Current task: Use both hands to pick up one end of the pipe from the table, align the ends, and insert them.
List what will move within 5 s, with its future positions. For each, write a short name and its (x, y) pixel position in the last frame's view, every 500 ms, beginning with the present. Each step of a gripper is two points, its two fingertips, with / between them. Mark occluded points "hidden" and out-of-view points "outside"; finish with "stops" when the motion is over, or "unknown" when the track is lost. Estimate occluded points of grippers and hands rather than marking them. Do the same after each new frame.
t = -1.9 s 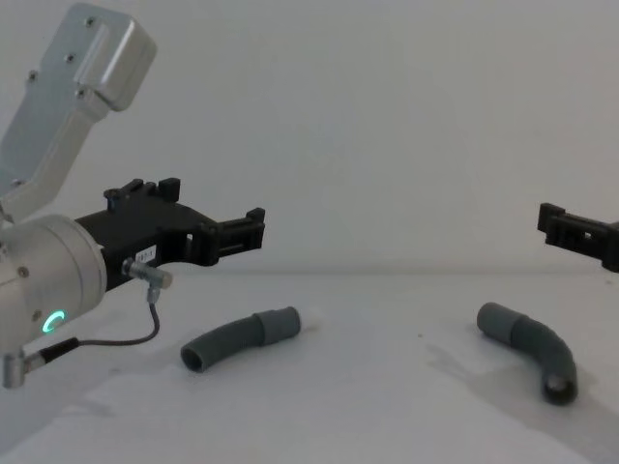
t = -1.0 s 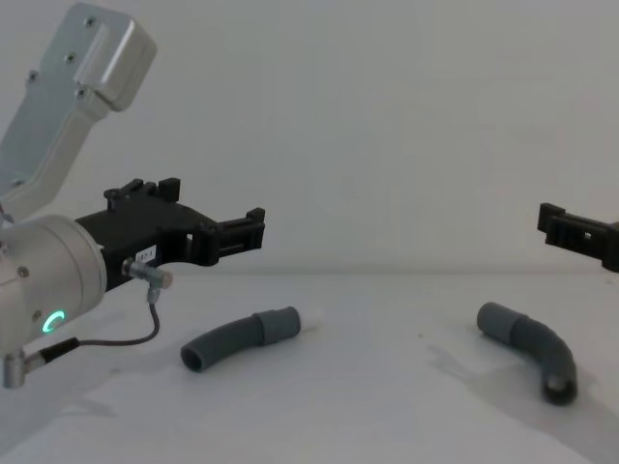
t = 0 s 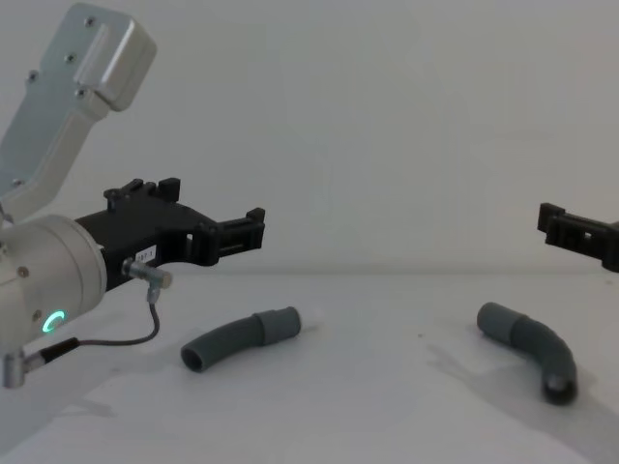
robot's left gripper: (180, 185)/(260, 218) (178, 189)/(258, 221) (174, 212)/(245, 251) (180, 228)/(242, 269) (199, 264)/(255, 306) (209, 277)/(262, 321) (222, 286)/(274, 329) (232, 288)/(284, 330) (232, 290)/(284, 331) (233, 295)/(285, 335) (237, 300)/(282, 334)

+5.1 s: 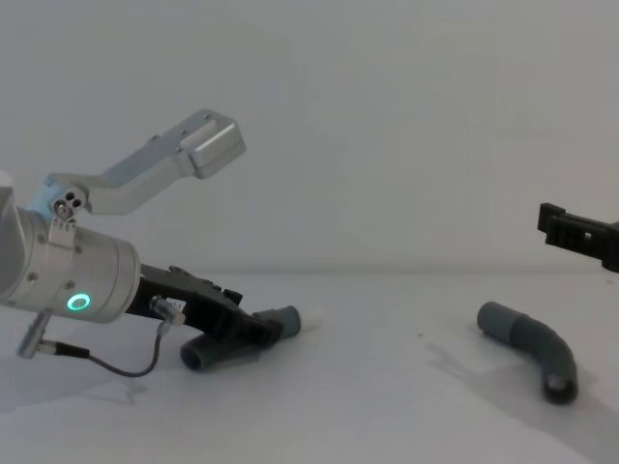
robot's left gripper: (240, 301)/(279, 332) (249, 309)/(266, 323) (249, 310)/(266, 323) (243, 305)/(275, 330) (233, 297)/(285, 337) (244, 302)/(296, 342) (249, 311)/(302, 348) (255, 318)/(297, 345) (264, 325)/(283, 337) stops
robot's right gripper: (545, 207)/outside (545, 207)/outside (545, 207)/outside (545, 207)/outside (545, 207)/outside (545, 207)/outside (545, 207)/outside (545, 207)/outside (544, 207)/outside (519, 206)/(599, 192) (477, 243)/(547, 230)

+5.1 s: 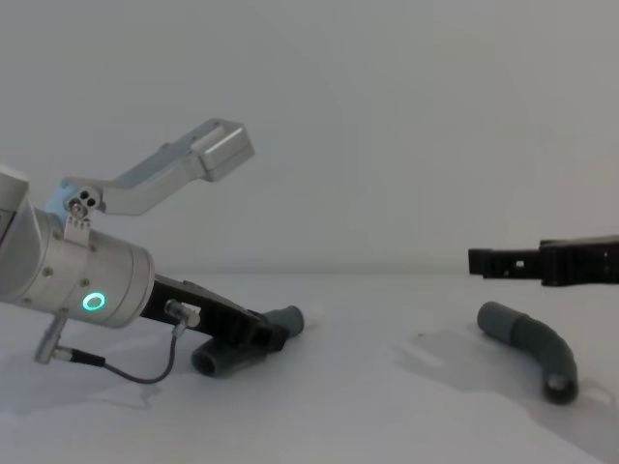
gray hose with white connector: (252, 336) (252, 336) (252, 336) (252, 336) (252, 336) (252, 336) (252, 336) (252, 336) (252, 336) (253, 330) (257, 300)
gray hose with open socket: (538, 344) (538, 344) (538, 344) (538, 344) (538, 344) (538, 344) (533, 346) (531, 347) (534, 347) (535, 342) (541, 317)
robot's left gripper: (264, 325)/(283, 337) (264, 325)/(283, 337) (264, 325)/(283, 337) (264, 325)/(283, 337) (264, 325)/(283, 337) (264, 325)/(283, 337) (264, 325)/(283, 337) (264, 325)/(283, 337) (264, 325)/(283, 337) (264, 323)/(284, 335) (268, 284)/(287, 297)
robot's right gripper: (473, 255)/(542, 241) (481, 300)/(547, 282) (489, 321)/(553, 301) (486, 332)/(550, 313) (487, 338)/(551, 319) (489, 342)/(551, 322) (501, 338)/(538, 326) (517, 334)/(529, 330) (517, 334)/(529, 330) (517, 331)/(529, 326) (522, 299)/(533, 293)

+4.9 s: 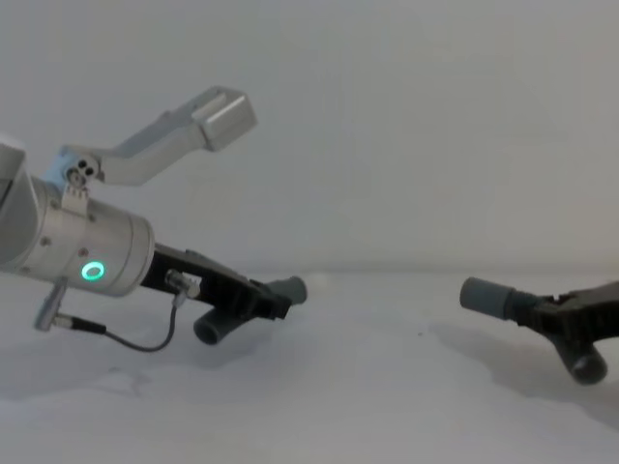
gray hose with white connector: (255, 304) (262, 282) (269, 259) (269, 247) (267, 249) (276, 252) (294, 253) (303, 250) (308, 245) (309, 238) (320, 224)
gray hose with open socket: (541, 320) (542, 304) (544, 288) (554, 274) (571, 264) (577, 261) stops
robot's left gripper: (267, 295)/(285, 308) (279, 248)/(296, 263) (295, 236)/(306, 255) (291, 238)/(297, 258) (290, 241)/(294, 262) (298, 244)/(300, 265) (320, 246)/(318, 270) (332, 240)/(329, 266) (335, 234)/(331, 261) (334, 228)/(329, 256) (345, 215)/(339, 242)
robot's right gripper: (520, 307)/(531, 301) (525, 278)/(534, 270) (521, 275)/(526, 265) (533, 266)/(533, 255) (553, 256)/(549, 245) (560, 253)/(556, 241) stops

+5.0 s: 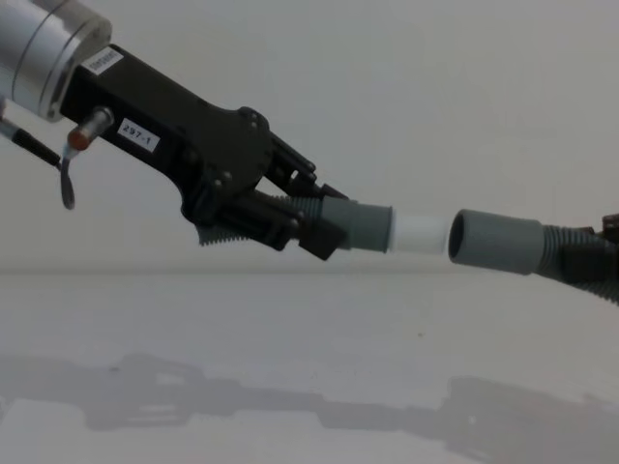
gray hose with white connector: (320, 224) (330, 218) (333, 216) (335, 215) (337, 214) (337, 214) (337, 214) (336, 214) (335, 215) (333, 219) (332, 224)
gray hose with open socket: (579, 260) (581, 260) (584, 260) (587, 260) (591, 259) (594, 256) (598, 253) (589, 261) (579, 268) (577, 264) (577, 256)
robot's left gripper: (345, 215)/(339, 242) (355, 207)/(349, 234) (359, 205)/(353, 231) (361, 204)/(356, 230) (363, 203)/(357, 230) (362, 203)/(356, 230) (361, 204)/(356, 230) (361, 204)/(356, 230) (360, 204)/(354, 230) (360, 208)/(353, 235) (361, 216)/(352, 244)
robot's right gripper: (563, 252)/(559, 240) (563, 252)/(559, 240) (563, 252)/(559, 240) (568, 250)/(563, 239) (574, 254)/(570, 242) (580, 262)/(574, 251) (582, 247)/(576, 236) (573, 250)/(567, 239) (561, 261)/(556, 250) (557, 253)/(553, 243) (558, 244)/(554, 234)

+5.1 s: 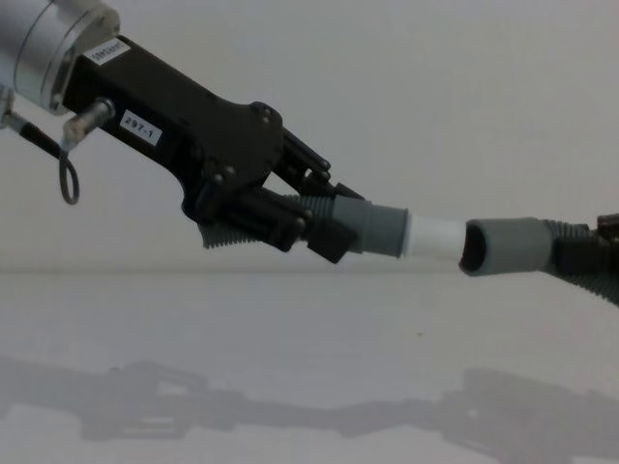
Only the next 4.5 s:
gray hose with white connector: (332, 225) (328, 221) (316, 220) (292, 225) (286, 226) (286, 226) (291, 226) (298, 225) (304, 220) (307, 217)
gray hose with open socket: (577, 254) (575, 253) (572, 252) (568, 252) (558, 252) (554, 253) (556, 259) (559, 270) (555, 273) (550, 271)
robot's left gripper: (361, 216)/(352, 243) (362, 211)/(353, 238) (338, 214)/(332, 241) (316, 218)/(310, 244) (314, 216)/(307, 242) (313, 216)/(306, 242) (322, 222)/(316, 248) (327, 220)/(320, 247) (334, 208)/(326, 235) (336, 212)/(327, 239)
robot's right gripper: (557, 243)/(553, 234) (558, 242)/(553, 232) (555, 243)/(550, 234) (550, 244)/(546, 234) (538, 242)/(536, 233) (534, 243)/(531, 233) (539, 247)/(537, 237) (543, 257)/(541, 247) (538, 270)/(536, 260) (531, 264)/(529, 254)

